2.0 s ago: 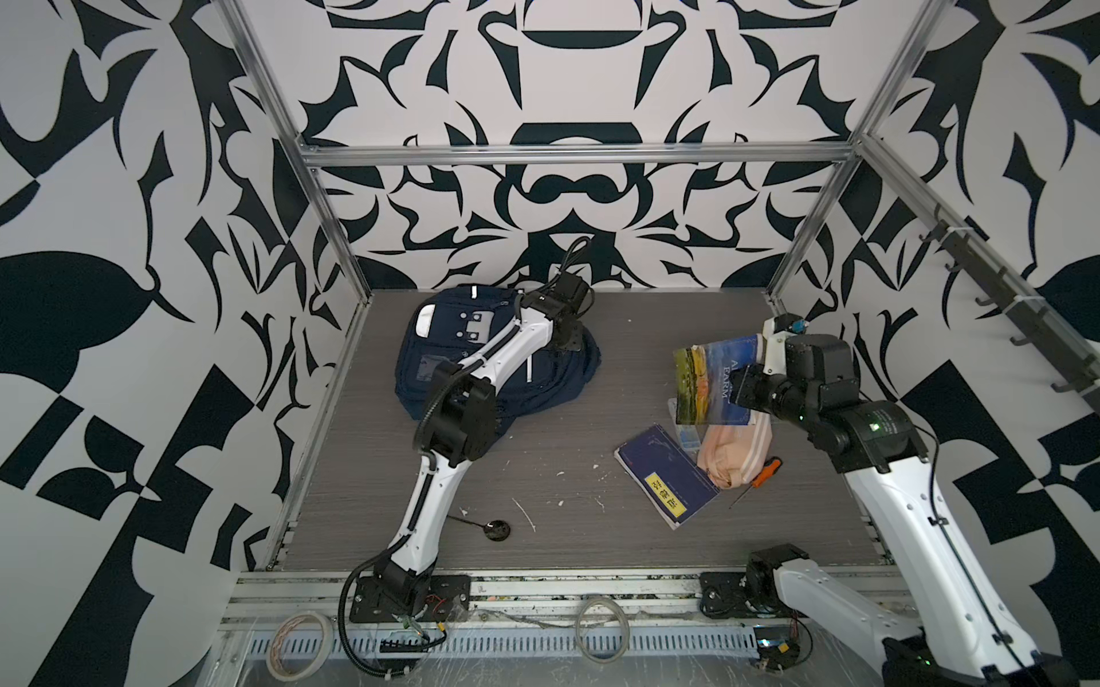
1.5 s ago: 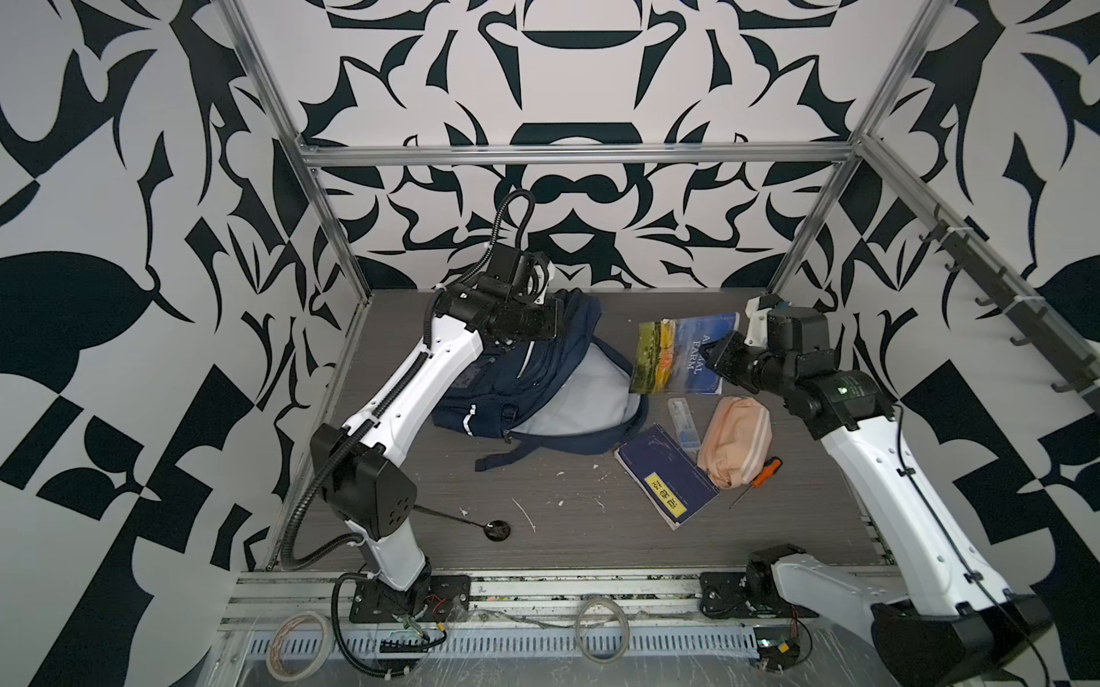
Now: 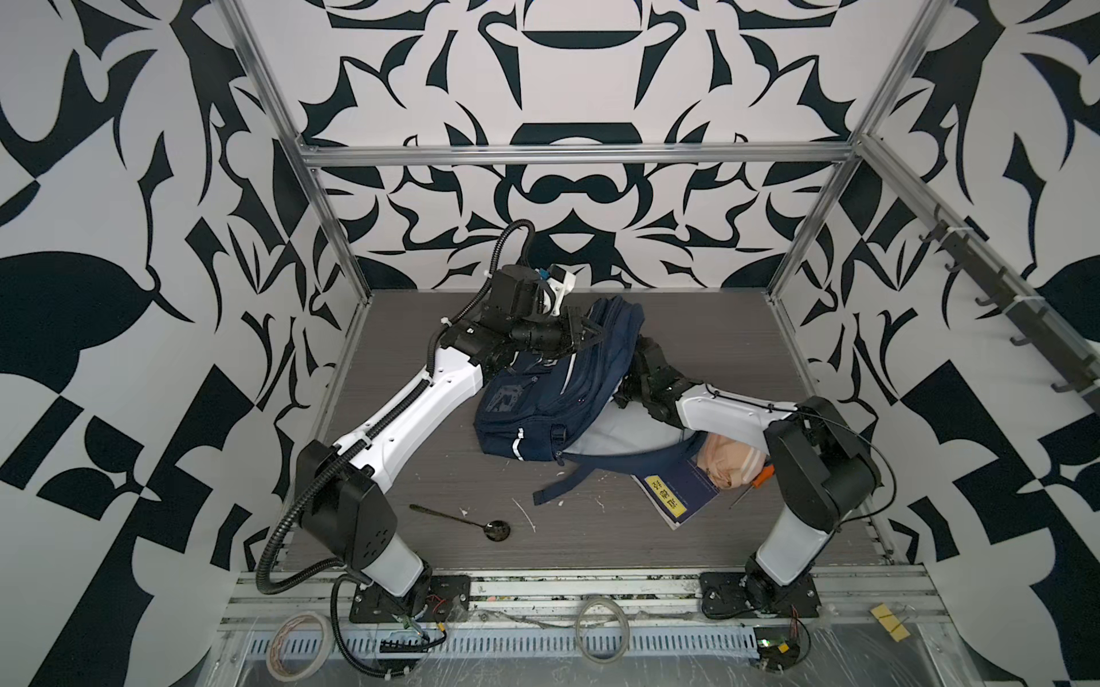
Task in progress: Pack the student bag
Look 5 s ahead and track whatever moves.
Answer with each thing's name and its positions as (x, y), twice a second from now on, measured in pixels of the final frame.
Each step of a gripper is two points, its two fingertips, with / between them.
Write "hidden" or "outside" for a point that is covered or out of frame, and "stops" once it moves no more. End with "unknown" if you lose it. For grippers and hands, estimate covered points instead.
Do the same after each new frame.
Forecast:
navy blue backpack: (576, 393) (556, 387) (530, 376) (515, 366) stops
dark blue book with yellow label: (667, 476) (667, 476) (667, 476) (667, 476) (667, 476) (667, 476) (655, 481) (631, 481) (631, 461) (598, 374) (600, 310)
left gripper: (598, 335)/(598, 328) (582, 334)/(582, 327) (562, 333)/(562, 327) (594, 419)/(602, 406) (621, 486)/(631, 471) (631, 471)/(641, 455) (621, 462)/(632, 450) (621, 445)/(627, 439) (615, 422)/(619, 415) (571, 345)/(571, 338) (565, 297)/(564, 291)
right gripper: (608, 381)/(610, 395) (630, 384)/(636, 400) (666, 390)/(677, 404) (669, 409)/(671, 426) (662, 421)/(657, 438) (663, 429)/(658, 445) (662, 447)/(655, 460) (645, 457)/(666, 482) (648, 444)/(662, 465) (648, 403)/(671, 427) (621, 361)/(642, 393)

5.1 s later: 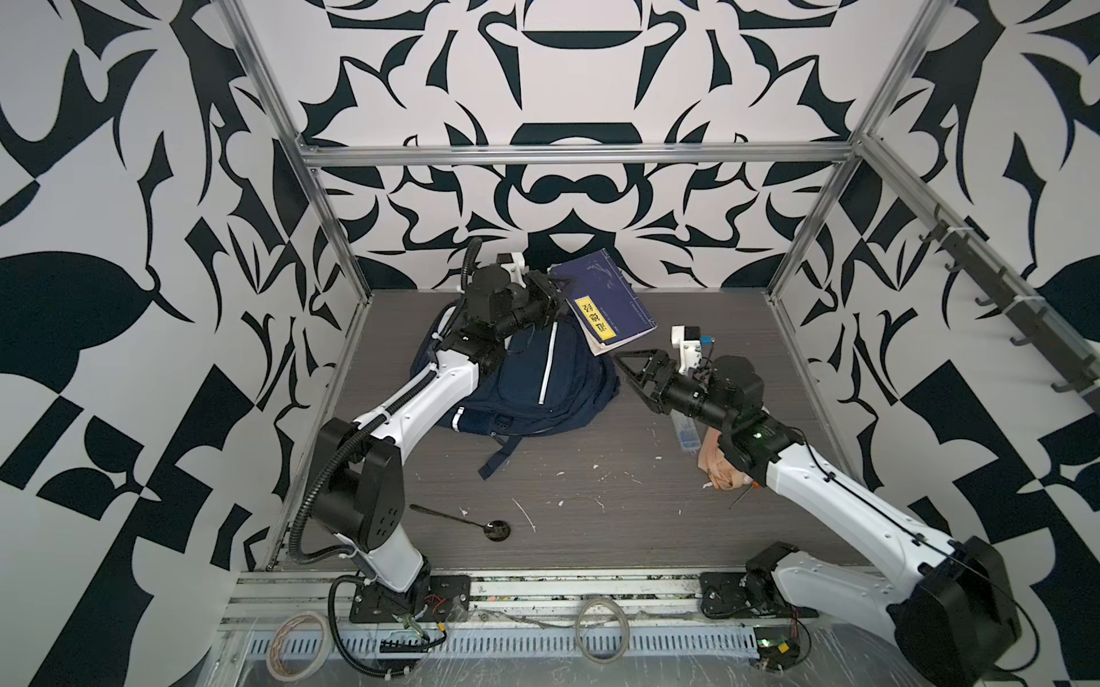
navy blue backpack: (512, 364) (512, 364) (512, 364) (512, 364) (512, 364) (512, 364) (512, 364) (512, 364) (516, 368) (534, 381) (554, 399)
dark blue book with yellow label: (602, 302) (615, 301) (616, 307) (644, 323) (680, 353) (698, 377) (700, 384) (695, 380) (693, 377) (670, 374) (617, 379)
left gripper: (566, 292)/(564, 285) (581, 290)/(579, 283) (580, 306)/(578, 291) (568, 325)/(566, 304) (571, 344)/(577, 327) (589, 360)/(607, 349) (587, 366)/(606, 358) (571, 360)/(588, 355) (567, 354)/(573, 350) (557, 336)/(561, 331) (557, 335)/(557, 328)
right gripper: (617, 356)/(638, 388) (629, 319)/(634, 354) (629, 320)/(634, 344) (653, 338)/(657, 349) (688, 365)/(692, 373) (708, 388)/(712, 394) (709, 394)/(712, 401) (703, 388)/(707, 395) (702, 385)/(706, 392) (679, 380)/(682, 387) (624, 381)/(626, 388)

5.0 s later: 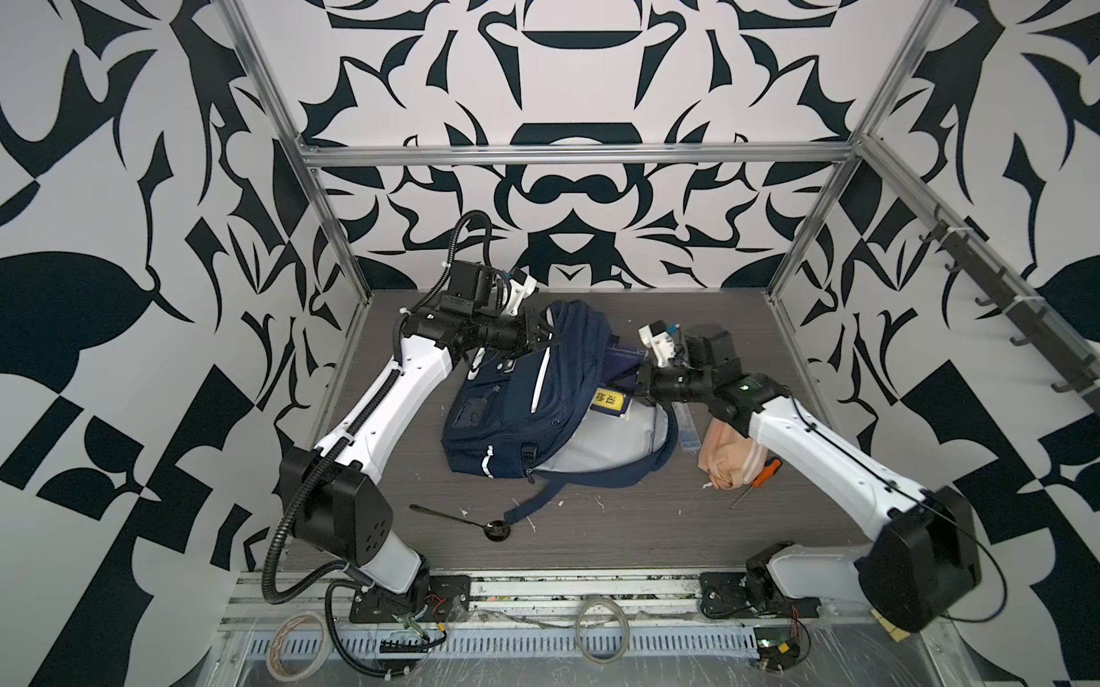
left gripper: (557, 335)/(557, 328) (560, 330)/(560, 323) (559, 335)/(559, 328) (557, 342)/(557, 335) (566, 349)/(566, 342) (579, 376)/(591, 362) (522, 436)/(538, 416) (487, 471)/(502, 449) (487, 465)/(496, 450) (491, 453)/(494, 444) (502, 436)/(504, 429)
right gripper: (621, 381)/(622, 388) (595, 376)/(596, 383) (589, 373)/(591, 383) (603, 376)/(605, 397) (665, 393)/(676, 412) (653, 400)/(662, 421) (602, 436)/(612, 455) (563, 458)/(576, 476) (551, 461)/(565, 476) (556, 462)/(570, 479) (548, 464)/(560, 481)

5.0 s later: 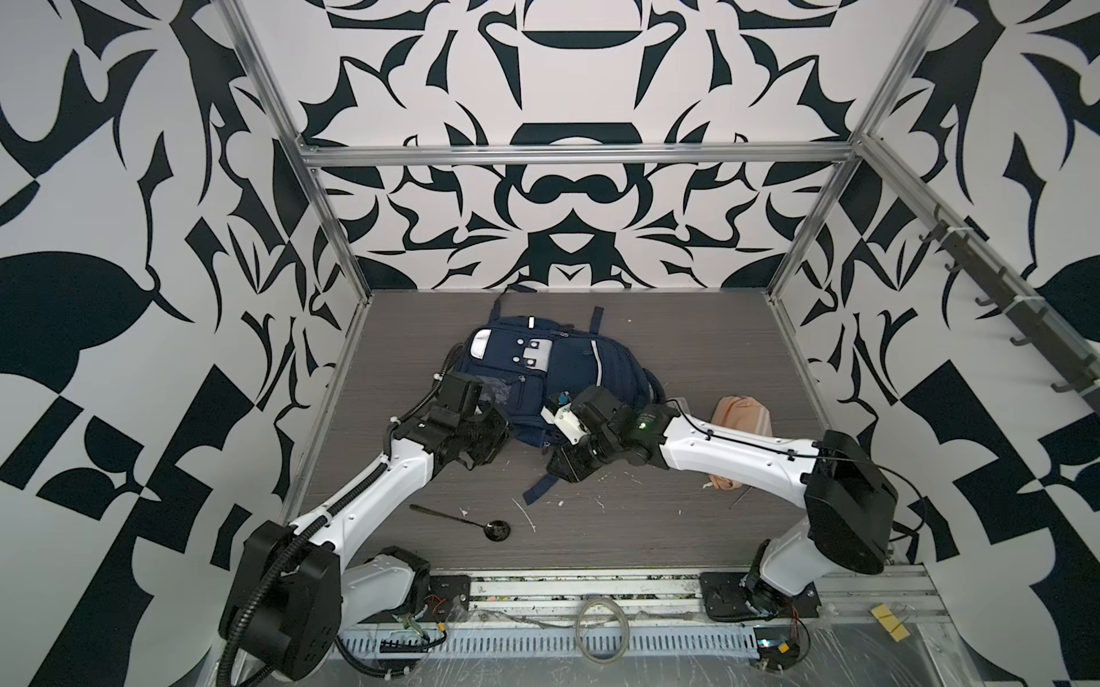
navy blue backpack: (553, 383) (572, 373) (588, 368) (589, 364) (592, 360) (594, 359) (598, 361) (597, 365) (574, 372) (558, 376) (538, 385)
left gripper: (502, 436)/(504, 429) (517, 416)/(519, 409) (528, 400)/(529, 393) (532, 396)/(534, 390) (538, 392)/(539, 385) (541, 390)/(542, 383) (543, 390)/(545, 383) (538, 388)/(539, 381) (505, 379)/(505, 372) (484, 390)/(486, 379) (496, 459)/(508, 430)
right gripper: (548, 464)/(560, 481) (559, 447)/(567, 465) (557, 428)/(569, 447) (568, 421)/(579, 441) (567, 411)/(579, 429) (569, 405)/(577, 417) (595, 408)/(599, 415) (628, 416)/(631, 422) (650, 423)/(653, 428) (631, 427)/(636, 434) (574, 448)/(586, 466)

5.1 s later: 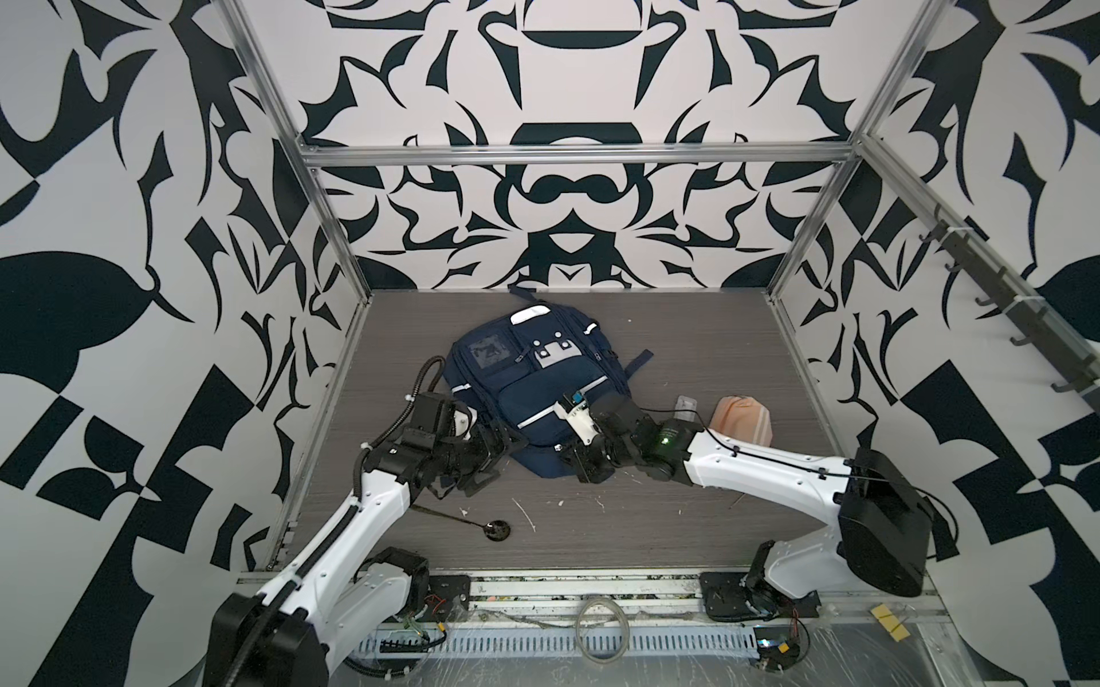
left gripper: (498, 472)/(512, 440) (495, 454)/(500, 437) (483, 441)/(483, 433) (479, 425)/(479, 418) (485, 456)/(497, 431) (486, 468)/(504, 432) (482, 465)/(499, 430) (483, 475)/(496, 449) (485, 469)/(492, 452) (483, 466)/(485, 458) (474, 476)/(475, 469)
right gripper: (562, 452)/(576, 472) (553, 451)/(565, 466) (584, 440)/(592, 449) (606, 420)/(612, 427) (566, 440)/(577, 453) (539, 453)/(552, 471) (531, 452)/(543, 471) (537, 447)/(549, 462) (561, 435)/(569, 446) (583, 424)/(588, 431) (589, 413)/(597, 423)

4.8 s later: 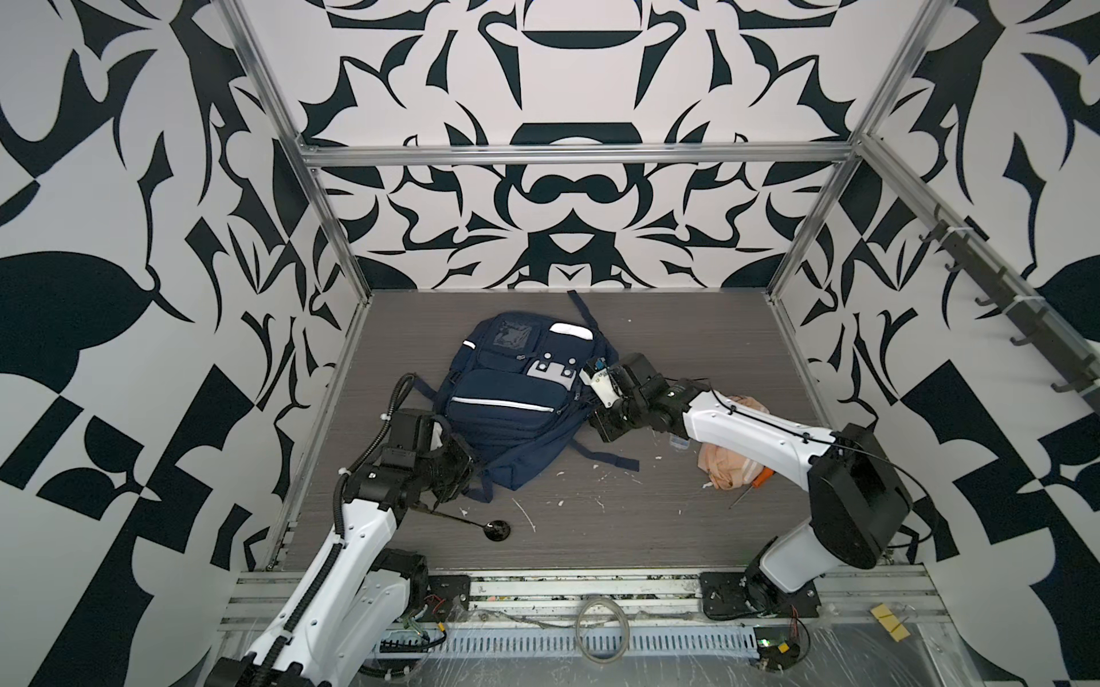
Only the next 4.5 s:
navy blue backpack: (521, 395) (517, 404) (521, 407) (519, 408) (519, 409) (519, 409) (519, 409) (521, 407) (541, 396) (566, 381)
left gripper: (474, 472)/(476, 465) (473, 481)/(474, 474) (474, 488)/(476, 481) (476, 486)/(478, 479) (476, 486)/(478, 479) (476, 486)/(478, 479) (476, 486)/(478, 479) (478, 485)/(479, 478) (489, 461)/(491, 455) (504, 433)/(505, 426)
right gripper: (589, 417)/(595, 424) (589, 407)/(600, 421) (569, 386)/(577, 404) (573, 399)/(582, 415) (575, 402)/(584, 417) (573, 411)/(581, 423) (573, 417)/(580, 426) (578, 422)/(584, 429) (572, 423)/(577, 431) (562, 424)/(569, 433)

